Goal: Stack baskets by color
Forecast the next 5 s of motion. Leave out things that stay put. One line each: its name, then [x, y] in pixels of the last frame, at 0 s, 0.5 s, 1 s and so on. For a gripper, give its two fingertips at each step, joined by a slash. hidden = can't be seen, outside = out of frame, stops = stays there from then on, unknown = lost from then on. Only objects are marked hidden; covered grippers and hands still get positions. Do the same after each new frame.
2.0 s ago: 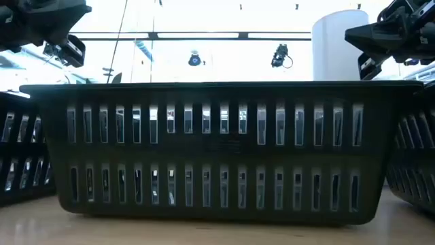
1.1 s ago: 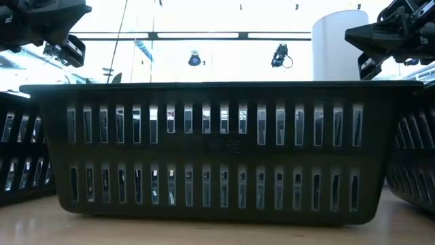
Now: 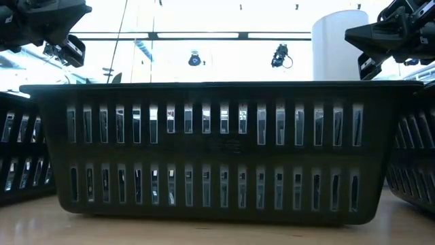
robot's right gripper: [344, 34]/[343, 35] [344, 34]/[343, 35] [344, 34]/[343, 35] [344, 34]/[343, 35] [344, 34]/[343, 35] [344, 27]/[343, 29] [329, 56]/[328, 58] [295, 60]/[295, 61] [262, 86]/[262, 87] [242, 93]/[242, 94] [220, 94]/[221, 93]

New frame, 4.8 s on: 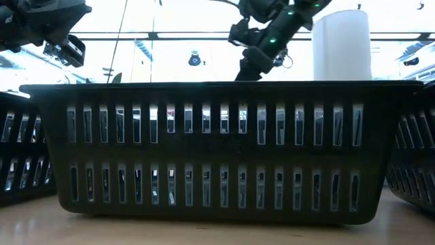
robot's right gripper: [227, 94]/[228, 93] [223, 81]/[222, 81] [226, 69]/[225, 69] [211, 85]/[211, 85] [209, 106]/[207, 105] [210, 109]/[207, 107] [217, 127]/[214, 125] [215, 128]/[213, 126] [212, 120]/[210, 119] [209, 132]/[207, 130] [210, 138]/[208, 137]

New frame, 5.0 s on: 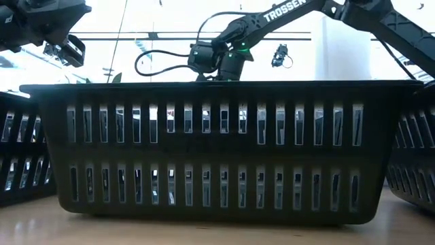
small clear plastic bin: hidden hidden hidden hidden [227, 95] [246, 69] [264, 63] [281, 64] [298, 65] [300, 74] [302, 82]
robot's right gripper: [210, 138]/[208, 137] [212, 139]/[211, 139] [212, 139]/[212, 139] [213, 125]/[213, 125] [217, 90]/[217, 90] [238, 61]/[238, 61] [241, 35]/[242, 35] [263, 34]/[263, 34] [283, 64]/[283, 64] [280, 67]/[280, 67] [281, 79]/[281, 79]

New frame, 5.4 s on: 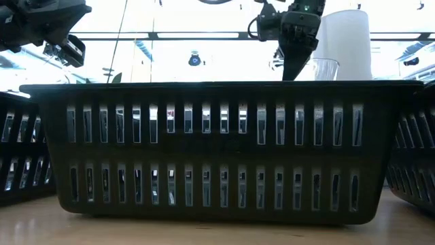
clear plastic bin with handle slot: [232, 161] [232, 161] [232, 161] [232, 161] [232, 161] [232, 161] [232, 161] [232, 161] [232, 161] [232, 120] [232, 79]
robot's left gripper: [84, 6]/[81, 2] [84, 6]/[81, 2] [84, 6]/[81, 3] [84, 6]/[81, 3] [86, 9]/[84, 6] [87, 9]/[84, 6] [88, 13]/[85, 9] [90, 19]/[88, 16] stops
robot's right gripper: [284, 87]/[284, 87] [282, 86]/[283, 88] [274, 76]/[276, 80] [215, 56]/[217, 63] [198, 38]/[200, 48] [195, 57]/[200, 71] [202, 71]/[209, 82] [200, 109]/[207, 114] [205, 137]/[212, 140] [216, 143]/[219, 144] [220, 136]/[220, 136]

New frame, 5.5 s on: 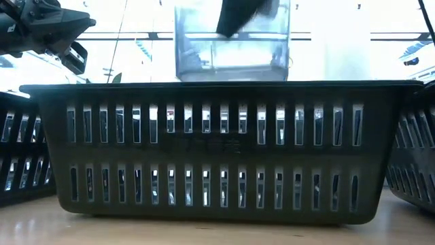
black slotted basket: [219, 151] [218, 151] [217, 151] [215, 151] [213, 150] [210, 149] stops
clear plastic bin with handle slot: [232, 38] [277, 49] [322, 59] [367, 69] [367, 86] [367, 102] [367, 116] stops
robot's right gripper: [223, 36]/[224, 36] outside/[331, 0] [363, 14]/[363, 15] [377, 55]/[376, 55] [374, 56]/[369, 58] [379, 36]/[369, 45] outside outside outside outside outside

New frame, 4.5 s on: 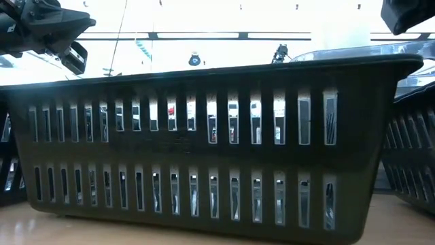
clear plastic bin: hidden hidden hidden hidden hidden [417, 51] [388, 24] [363, 15] [356, 27] [366, 62] [374, 73]
robot's right gripper: outside outside outside outside outside outside outside outside outside [367, 27]/[367, 27] [390, 51]/[386, 57]

